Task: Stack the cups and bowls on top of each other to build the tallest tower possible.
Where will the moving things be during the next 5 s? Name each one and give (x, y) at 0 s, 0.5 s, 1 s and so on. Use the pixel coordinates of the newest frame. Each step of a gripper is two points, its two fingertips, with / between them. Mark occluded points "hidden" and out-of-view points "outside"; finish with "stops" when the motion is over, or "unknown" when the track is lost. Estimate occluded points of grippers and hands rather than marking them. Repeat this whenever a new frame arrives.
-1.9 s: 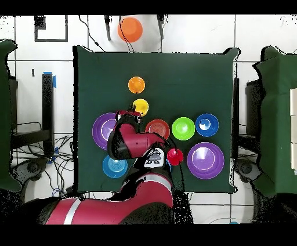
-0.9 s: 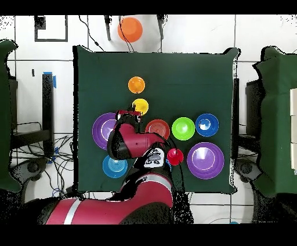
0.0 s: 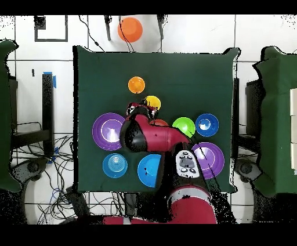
yellow cup: (152, 104) (157, 103) (158, 101) (156, 94) (153, 87) (151, 84) hidden hidden hidden hidden hidden
gripper: (144, 100)/(144, 100) (149, 98)/(149, 98) (152, 96)/(152, 96) (150, 89)/(150, 89) (147, 81)/(147, 81) (144, 80)/(144, 80) (140, 81)/(142, 81) (143, 74)/(153, 75) (148, 73)/(157, 75) (148, 73)/(158, 74) (148, 76)/(157, 77)

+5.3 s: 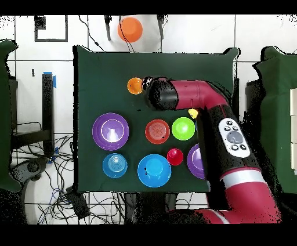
gripper: (152, 80)/(161, 81) (176, 83)/(185, 86) (177, 85)/(186, 88) (167, 87)/(175, 89) (164, 88)/(172, 90) (163, 90)/(171, 92) (159, 86)/(167, 88) (149, 85)/(159, 85) (146, 91)/(156, 91) (144, 100)/(153, 100) (140, 107)/(149, 107)

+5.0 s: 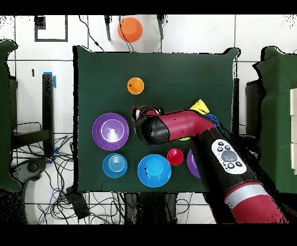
gripper: (140, 108)/(149, 107) (140, 119)/(149, 119) (152, 128)/(161, 130) (162, 131)/(171, 134) (158, 132)/(168, 134) (153, 134)/(162, 135) (152, 131)/(161, 133) (160, 127)/(168, 129) (167, 128)/(175, 131) (167, 127)/(175, 130) (165, 128)/(173, 129)

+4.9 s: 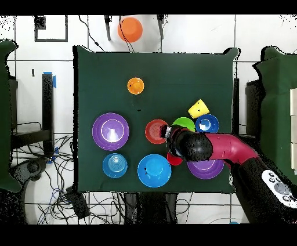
large light blue bowl: (155, 171) (155, 171) (155, 171) (155, 171) (155, 171) (155, 171) (153, 171) (152, 169) (150, 164) (150, 157) (153, 160)
gripper: (165, 127)/(173, 129) (163, 132)/(172, 134) (165, 143)/(174, 145) (173, 151)/(182, 152) (173, 154)/(181, 155) (162, 155)/(170, 156) (159, 157)/(167, 158) (160, 156)/(168, 157) (162, 156)/(166, 156) (165, 155)/(166, 155) (168, 154)/(169, 154)

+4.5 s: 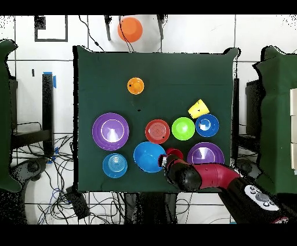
small red cup: (174, 156) (177, 157) (180, 159) (182, 160) (181, 155) (180, 152) (175, 143) (172, 138) (169, 146) (164, 152) (153, 158)
large light blue bowl: (150, 157) (153, 160) (155, 161) (154, 157) (153, 152) (151, 149) (146, 139) (142, 134) (139, 144) (136, 151) (126, 159)
gripper: (165, 155)/(166, 155) (168, 154)/(169, 154) (172, 158)/(172, 158) (172, 159)/(172, 159) (170, 153)/(170, 153) (170, 151)/(170, 151) (164, 140)/(165, 140) (162, 135)/(162, 135) (158, 145)/(158, 145) (155, 150)/(155, 150) (143, 157)/(143, 157)

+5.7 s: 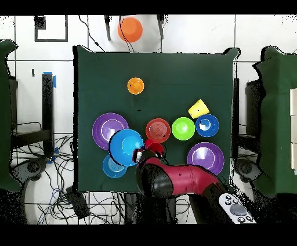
small red cup: (154, 149) (155, 140) (156, 134) (153, 120) (153, 112) (159, 105) (166, 101) (170, 99) (171, 98) (174, 98) (174, 102)
large light blue bowl: (127, 148) (128, 138) (128, 132) (124, 117) (124, 108) (132, 100) (140, 94) (144, 91) (145, 91) (147, 92) (145, 98)
gripper: (145, 147)/(145, 147) (146, 137)/(146, 138) (146, 132)/(146, 132) (143, 119)/(143, 119) (143, 108)/(143, 108) (151, 102)/(151, 102) (159, 97)/(159, 97) (163, 94)/(163, 94) (164, 94)/(164, 94) (166, 94)/(166, 94) (165, 99)/(165, 99)

